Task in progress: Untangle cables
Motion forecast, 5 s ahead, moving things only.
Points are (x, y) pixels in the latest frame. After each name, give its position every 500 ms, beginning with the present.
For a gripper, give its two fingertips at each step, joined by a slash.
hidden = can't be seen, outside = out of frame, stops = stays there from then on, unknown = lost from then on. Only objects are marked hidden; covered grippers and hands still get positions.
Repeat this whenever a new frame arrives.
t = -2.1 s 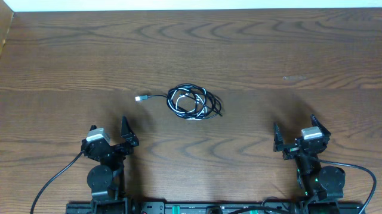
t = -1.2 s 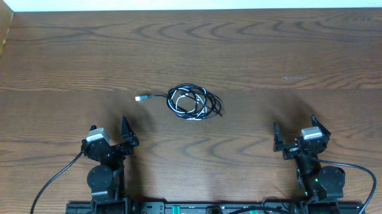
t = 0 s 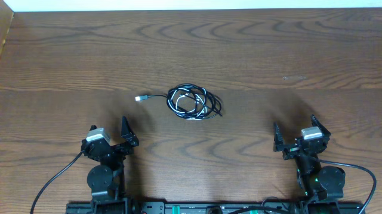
robot's left gripper: (96, 127)/(125, 119) (96, 127)/(125, 119) (96, 127)/(124, 119) (96, 127)/(124, 119) (96, 127)/(125, 119) (96, 125)/(125, 118) (87, 107)/(119, 99) (92, 90)/(124, 85) (106, 81)/(137, 78) (114, 79)/(144, 78) (104, 90)/(131, 81)
robot's right gripper: (275, 123)/(308, 116) (275, 123)/(308, 116) (275, 123)/(308, 116) (275, 123)/(308, 116) (274, 123)/(307, 115) (276, 121)/(309, 114) (278, 119)/(313, 112) (274, 95)/(310, 83) (260, 67)/(289, 54) (250, 54)/(275, 43) (208, 82)/(224, 71)

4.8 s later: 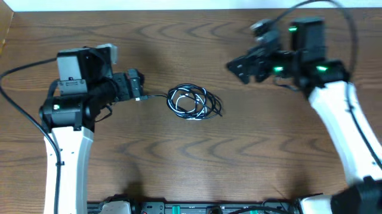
black cable: (191, 101) (191, 101) (191, 101) (198, 91) (214, 98) (215, 98) stops
white cable: (190, 103) (190, 103) (190, 103) (192, 100) (209, 102) stops
robot's left gripper: (114, 81)/(142, 78) (102, 93)/(128, 82) (102, 93)/(128, 82) (103, 94)/(128, 82) (116, 90)/(141, 82) (154, 81)/(179, 80) (210, 93)/(229, 99) (230, 102)/(245, 109) (236, 106)/(249, 113) (240, 111)/(241, 112) (236, 80)/(237, 81)
robot's right gripper: (224, 67)/(242, 56) (194, 102)/(206, 90) (196, 101)/(196, 101) (247, 65)/(247, 65) (263, 83)/(263, 83) (264, 86)/(282, 90) (273, 83)/(293, 89) (278, 82)/(298, 89) (278, 82)/(298, 89) (276, 82)/(296, 89) (256, 73)/(270, 77)

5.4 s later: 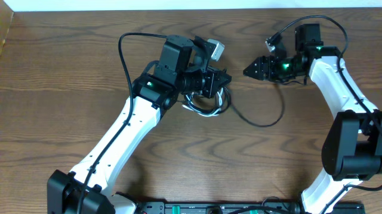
black cable: (219, 101) (244, 105) (236, 101) (228, 97) (226, 93) (225, 93) (221, 96) (233, 97) stops
white cable: (205, 102) (233, 106) (225, 101) (217, 97) (216, 93) (216, 93) (213, 96) (224, 97) stops
robot's left gripper: (230, 77)/(231, 78) (230, 77)/(231, 78) (227, 73)/(228, 74) (216, 66)/(217, 66) (216, 65)/(217, 66) (197, 51)/(198, 51) (129, 27)/(130, 27) (139, 42)/(140, 42) (176, 58)/(180, 58) (192, 79)/(201, 79) (199, 88)/(208, 89)
robot's right gripper: (244, 72)/(256, 75) (228, 82)/(242, 82) (229, 83)/(243, 84) (227, 86)/(242, 86) (220, 93)/(234, 92) (224, 99)/(230, 100) (227, 99)/(233, 99) (240, 93)/(256, 94) (254, 72)/(274, 71) stops

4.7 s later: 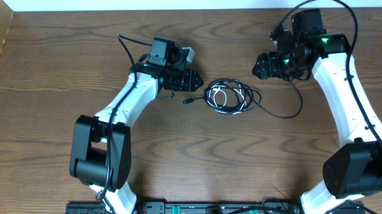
black cable: (236, 97) (236, 97) (236, 97) (239, 97) (242, 96) (245, 96) (242, 79) (232, 74) (219, 71) (208, 65) (206, 54)
white cable: (227, 97) (227, 97) (227, 97) (230, 97) (233, 96) (235, 95) (232, 78) (223, 72) (211, 70) (205, 71) (208, 62)
robot's left gripper: (193, 83)/(203, 83) (204, 89)/(214, 90) (205, 91)/(215, 93) (204, 90)/(215, 91) (206, 89)/(214, 90) (216, 91)/(218, 91) (214, 68)/(215, 69) (203, 66)/(204, 66) (189, 71)/(190, 70) (188, 71)/(189, 70) (191, 64)/(191, 63)
robot's right gripper: (253, 71)/(274, 71) (253, 71)/(274, 70) (253, 70)/(274, 69) (253, 70)/(274, 69) (253, 70)/(274, 69) (254, 70)/(275, 69) (243, 63)/(260, 62) (228, 62)/(241, 60) (220, 65)/(234, 63) stops

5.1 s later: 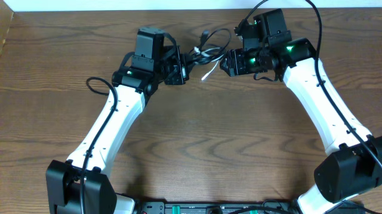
black cable: (206, 52) (208, 54) (196, 76) (197, 82) (199, 89) (200, 95) (199, 96) (198, 97) (198, 91) (199, 82) (199, 72)
white cable: (208, 59) (208, 62) (186, 81) (188, 90) (191, 98) (193, 107) (193, 108) (193, 109) (192, 104) (190, 95) (189, 86)
robot's left gripper: (194, 60)/(194, 58) (195, 62)/(196, 60) (172, 76)/(174, 76) (165, 50)/(167, 50) (206, 81)/(222, 90) (192, 62)/(212, 68) (120, 64)/(142, 58) (100, 71)/(120, 62) (101, 72)/(120, 62) (101, 72)/(120, 62) (115, 70)/(133, 62)
robot's right gripper: (221, 65)/(236, 63) (220, 67)/(235, 64) (235, 65)/(251, 63) (258, 60)/(274, 61) (268, 60)/(285, 63) (266, 60)/(283, 63) (207, 80)/(223, 72) (167, 108)/(177, 100) (167, 109)/(176, 106) (172, 112)/(172, 112) (187, 84)/(187, 84)

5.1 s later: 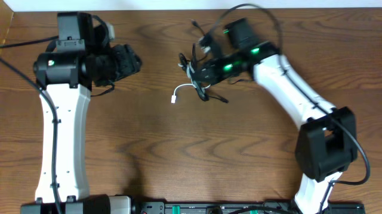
black cable: (199, 70) (210, 77) (218, 80) (220, 81) (225, 80) (226, 82) (222, 84) (217, 86) (212, 88) stops
white cable: (189, 84) (210, 89) (215, 90) (219, 91) (225, 91) (224, 91) (218, 90) (214, 92) (212, 96) stops
robot's left gripper: (124, 68)/(142, 61) (180, 62)/(194, 60) (195, 67)/(206, 64) (200, 75)/(211, 71) (202, 86)/(212, 80) (206, 84)/(216, 79) (205, 78)/(215, 73) (201, 76)/(211, 71) (189, 88)/(201, 86) (211, 87)/(222, 89) (218, 80)/(230, 79)
robot's right gripper: (194, 78)/(194, 78) (206, 79)/(206, 79) (213, 77)/(213, 77) (217, 77)/(217, 77) (218, 77)/(218, 77) (219, 77)/(219, 77) (219, 78)/(219, 78) (219, 79)/(219, 79) (220, 79)/(223, 79) (235, 75)/(244, 75) (254, 71)/(264, 72)

